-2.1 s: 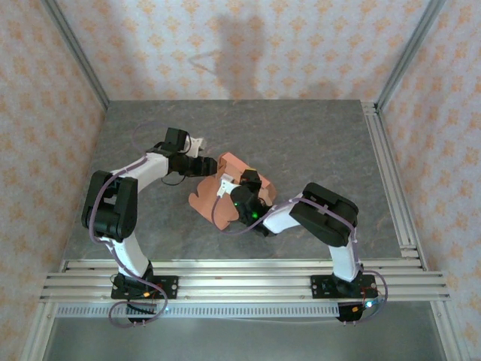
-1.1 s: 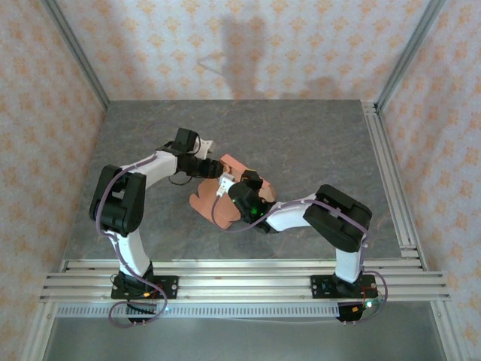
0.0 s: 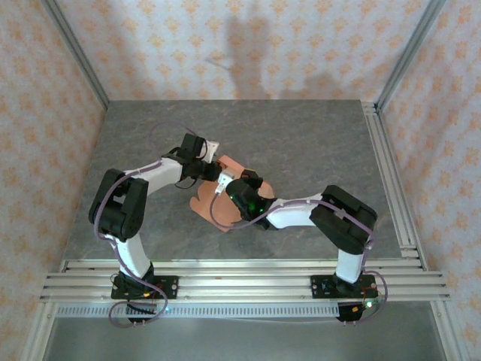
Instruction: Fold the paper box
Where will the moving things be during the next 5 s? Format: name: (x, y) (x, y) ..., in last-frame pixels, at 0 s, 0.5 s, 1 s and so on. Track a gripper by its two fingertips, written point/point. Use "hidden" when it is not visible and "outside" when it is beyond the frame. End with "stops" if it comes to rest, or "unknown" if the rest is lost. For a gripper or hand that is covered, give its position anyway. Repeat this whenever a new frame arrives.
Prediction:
pink paper box: (231, 193) (234, 190) (233, 188) (235, 196) (236, 195) (235, 196) (235, 196) (236, 196) (235, 196) (237, 195) (241, 190)
robot's right gripper: (247, 171)/(247, 171) (238, 180)/(252, 161) (249, 161)/(275, 152) (243, 151)/(262, 149) (235, 167)/(249, 166) (232, 169)/(243, 169) (232, 169)/(243, 170) (231, 169)/(242, 171) (231, 170)/(241, 172) (230, 168)/(241, 171) (252, 140)/(263, 145)

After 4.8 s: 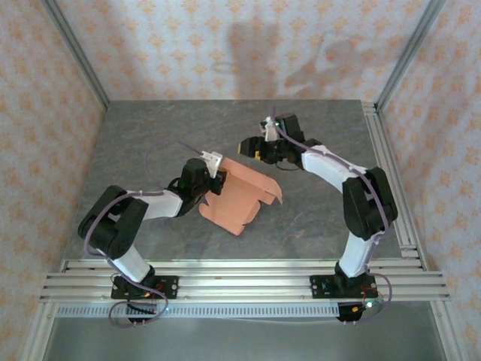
pink paper box: (239, 194) (243, 185) (237, 182) (237, 171) (231, 149) (232, 144) (234, 145) (236, 148) (237, 148) (238, 149) (231, 150)
robot's left gripper: (224, 171)/(225, 172) (228, 161)/(228, 161) (228, 157)/(228, 157) (220, 152)/(220, 152) (210, 145)/(211, 144) (214, 138)/(215, 138) (214, 138)/(214, 138) (214, 143)/(214, 142) (214, 143)/(215, 143) (214, 144)/(214, 144) (207, 145)/(208, 145)
robot's right gripper: (239, 151)/(251, 155) (245, 148)/(253, 151) (237, 153)/(244, 155) (246, 145)/(255, 148) (287, 135)/(298, 142) (268, 134)/(276, 140) (251, 131)/(258, 137) (252, 134)/(254, 137) (254, 138)/(257, 141) (256, 140)/(257, 142) (266, 132)/(276, 139)

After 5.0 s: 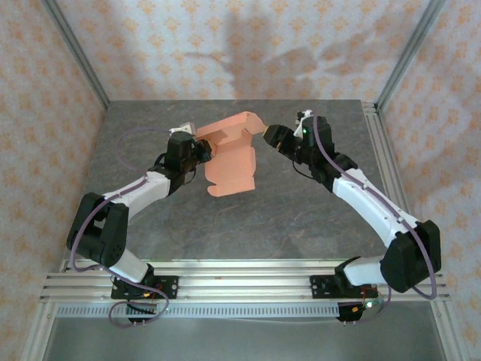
pink paper box: (231, 150) (229, 155) (229, 160) (229, 161) (229, 162) (232, 162) (239, 163) (238, 162) (237, 162) (234, 153) (239, 148)
robot's left gripper: (208, 145)/(208, 145) (204, 147)/(205, 147) (203, 147)/(203, 147) (203, 148)/(204, 148) (204, 149)/(204, 149) (207, 151)/(207, 151) (219, 151)/(219, 151) (220, 149)/(220, 149) (219, 151)/(219, 151) (213, 147)/(213, 147) (216, 146)/(217, 146)
robot's right gripper: (266, 133)/(276, 140) (237, 116)/(253, 118) (228, 127)/(242, 128) (231, 131)/(236, 131) (230, 130)/(237, 131) (261, 117)/(276, 117) (278, 128)/(289, 129) (255, 144)/(264, 141) (248, 147)/(257, 143) (255, 161)/(273, 153) (267, 159)/(286, 152)

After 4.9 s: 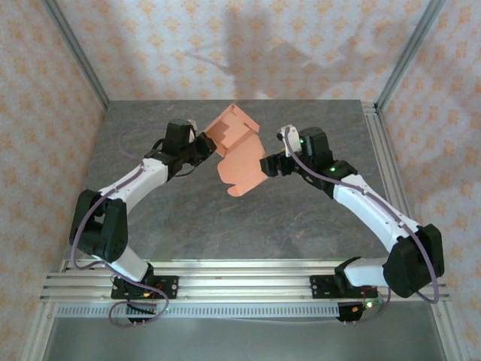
pink paper box: (238, 149) (246, 144) (248, 149) (245, 151) (243, 153) (243, 155) (244, 155) (243, 156) (244, 157) (245, 155) (247, 154)
robot's right gripper: (263, 161)/(282, 152) (269, 151)/(288, 146) (267, 150)/(285, 144) (270, 114)/(286, 109) (250, 130)/(259, 125) (248, 133)/(256, 128) (251, 131)/(257, 126) (250, 129)/(255, 125) (250, 127)/(252, 126) stops

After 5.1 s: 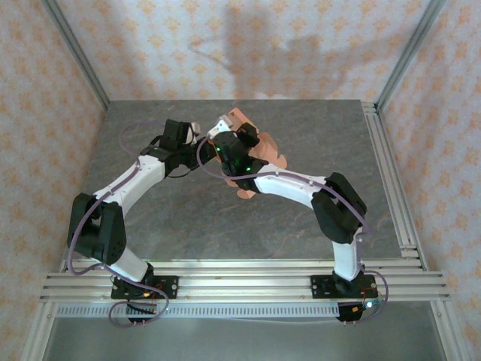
pink paper box: (247, 154) (244, 155) (242, 157) (232, 168) (215, 185) (202, 200) (200, 202) (200, 201) (201, 197) (205, 193) (207, 194)
robot's left gripper: (216, 154)/(216, 153) (217, 151)/(217, 151) (218, 151)/(218, 151) (209, 154)/(209, 154) (201, 179)/(201, 179) (187, 182)/(188, 182) (186, 177)/(193, 179) (188, 177)/(189, 178) (187, 176)/(188, 176) (196, 173)/(196, 173) (198, 165)/(205, 170)
robot's right gripper: (249, 124)/(249, 124) (243, 127)/(251, 120) (245, 129)/(266, 114) (255, 134)/(274, 124) (259, 147)/(278, 138) (263, 148)/(282, 139) stops

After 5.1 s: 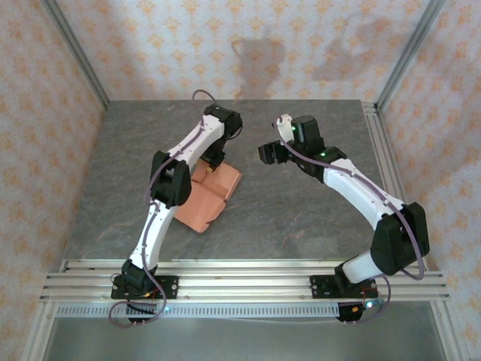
pink paper box: (207, 195) (204, 196) (204, 195) (213, 183) (233, 163) (237, 163) (235, 164) (233, 164) (245, 160) (252, 162) (256, 162)
robot's left gripper: (197, 163)/(206, 169) (162, 155)/(191, 157) (130, 190)/(159, 180) (133, 189)/(162, 179) (140, 181)/(168, 170) (145, 181)/(171, 168) (153, 187)/(177, 174) (156, 189)/(180, 177) (166, 188)/(189, 177) (174, 187)/(198, 178) (174, 186)/(198, 178)
robot's right gripper: (262, 149)/(280, 142) (243, 155)/(260, 145) (210, 167)/(222, 156) (231, 155)/(240, 151) (262, 166)/(273, 168) (264, 151)/(277, 147) (255, 159)/(262, 153) (253, 163)/(254, 162) (273, 163)/(274, 162) (277, 173)/(278, 172) (278, 177)/(279, 177)

